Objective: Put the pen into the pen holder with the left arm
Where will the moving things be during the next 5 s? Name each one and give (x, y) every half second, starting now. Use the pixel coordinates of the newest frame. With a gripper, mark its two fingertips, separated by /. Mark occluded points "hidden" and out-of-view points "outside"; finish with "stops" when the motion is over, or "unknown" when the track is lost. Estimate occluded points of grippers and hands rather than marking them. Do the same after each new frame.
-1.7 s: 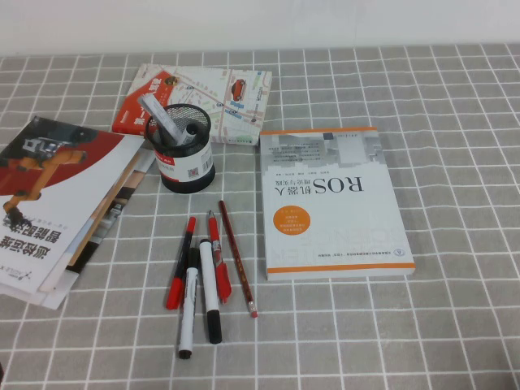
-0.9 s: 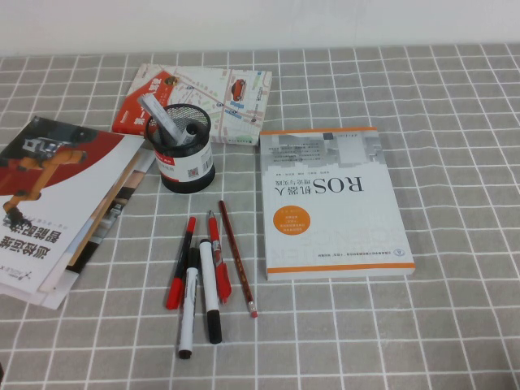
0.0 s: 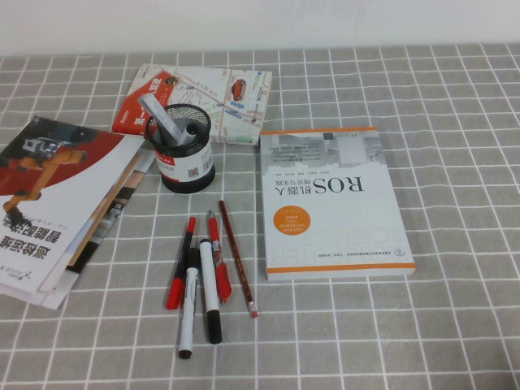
black pen with red cap: (180, 262) (180, 262) (180, 262) (180, 262) (180, 262) (180, 262) (180, 262) (180, 262) (181, 262) (174, 262) (160, 260)
robot's left gripper: outside outside (22, 339)/(22, 339) (67, 300)/(67, 300) (150, 265)/(150, 265) (185, 245)/(185, 245) (166, 257)/(174, 259) (166, 250)/(187, 256) (165, 249)/(186, 255) (169, 249)/(189, 255) (165, 245)/(186, 250)

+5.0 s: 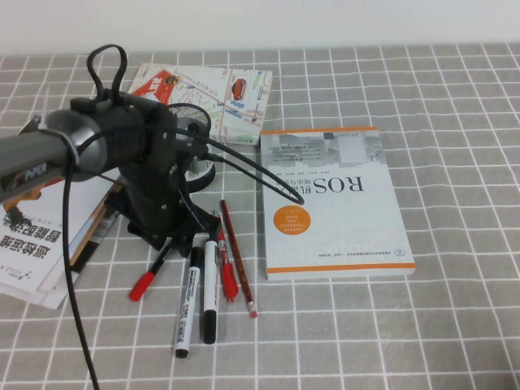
black pen with red cap: (160, 260) (165, 261) (168, 262) (168, 262) (180, 132) (176, 77) (145, 73) (141, 89) (151, 106) (172, 135) (185, 144)
robot's left gripper: (165, 245)/(186, 250) (157, 257)/(178, 264) (163, 264)/(175, 270) (168, 264)/(172, 266) (178, 139)/(184, 141) (171, 52)/(177, 53) (140, 74)/(145, 74) (146, 95)/(151, 94) (149, 103)/(154, 103) (145, 104)/(167, 103) (107, 72)/(113, 72)

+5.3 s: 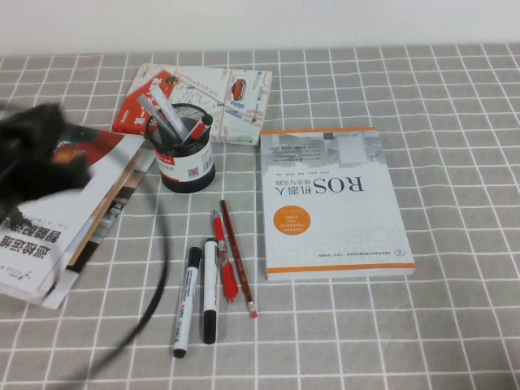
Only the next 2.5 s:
robot's left gripper: (57, 112)/(57, 112) outside outside outside outside outside

